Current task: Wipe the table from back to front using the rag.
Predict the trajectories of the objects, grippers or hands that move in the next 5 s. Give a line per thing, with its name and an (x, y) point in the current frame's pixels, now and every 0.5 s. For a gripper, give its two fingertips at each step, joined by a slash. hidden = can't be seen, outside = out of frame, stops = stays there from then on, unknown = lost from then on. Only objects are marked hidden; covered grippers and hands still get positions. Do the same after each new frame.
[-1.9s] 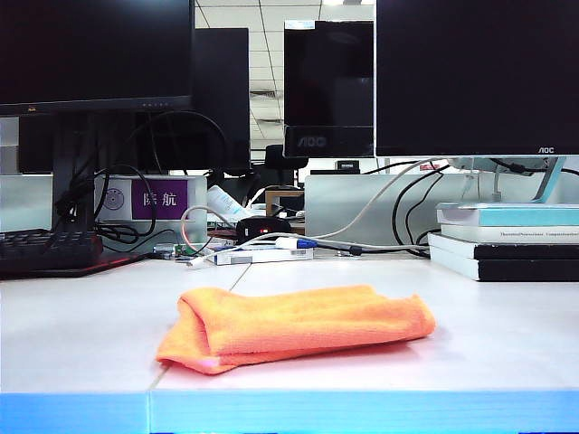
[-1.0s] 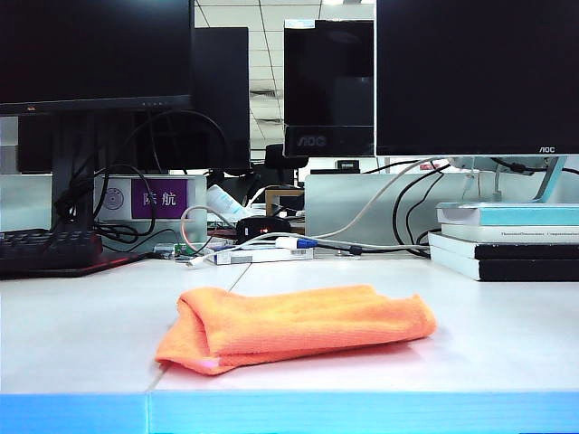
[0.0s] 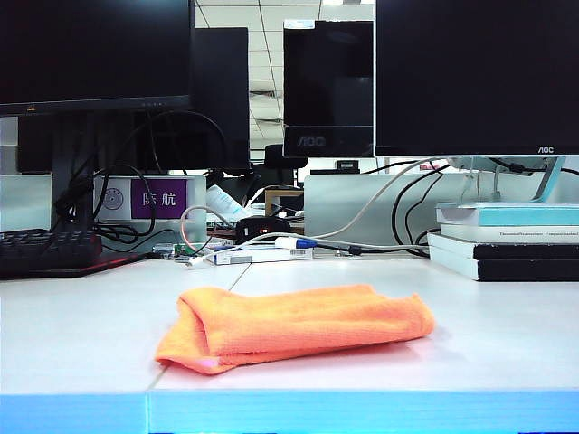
orange rag: (291, 327) (291, 327) (291, 327) (291, 327) (291, 327) (289, 336) (302, 344) (290, 323) (303, 303) (322, 290) (300, 280)
robot's right gripper: outside outside (305, 112)/(310, 115) (271, 256)/(313, 265) (284, 327)/(327, 319) (295, 342)/(300, 340) (312, 354)/(318, 352) (294, 329)/(301, 327) (298, 314)/(303, 313) (325, 302)/(330, 301) (302, 291)/(307, 291)

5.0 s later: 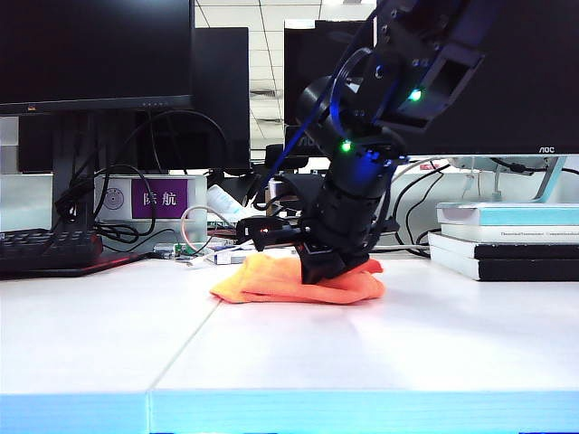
orange rag: (299, 280) (306, 272) (304, 266) (298, 261) (298, 257) (298, 256) (298, 255) (303, 248) (309, 237) (306, 249) (303, 263)
robot's left gripper: outside outside outside outside outside outside outside outside outside (177, 35)/(177, 35) (213, 91)/(213, 91)
robot's right gripper: (302, 292)/(307, 291) (308, 282)/(313, 281) (301, 276)/(306, 276) (300, 271)/(304, 271) (298, 266)/(302, 265) (297, 262)/(300, 262) (288, 261)/(308, 259) (293, 233)/(311, 231) (262, 182)/(305, 188) (259, 169)/(286, 177) (270, 151)/(272, 152)

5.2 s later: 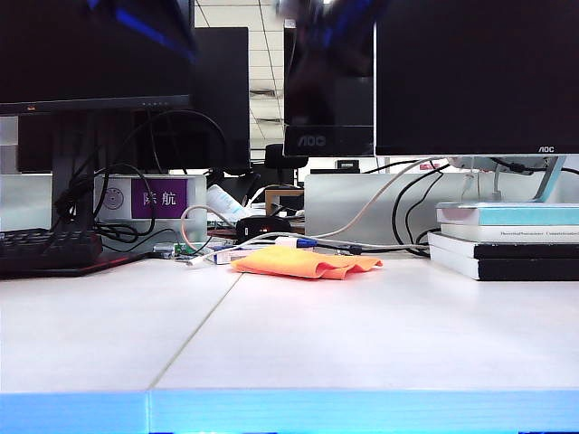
robot's left gripper: (204, 47)/(204, 47) outside outside outside outside outside outside outside outside stops
robot's right gripper: (278, 76)/(280, 77) outside outside outside outside outside outside outside outside outside outside

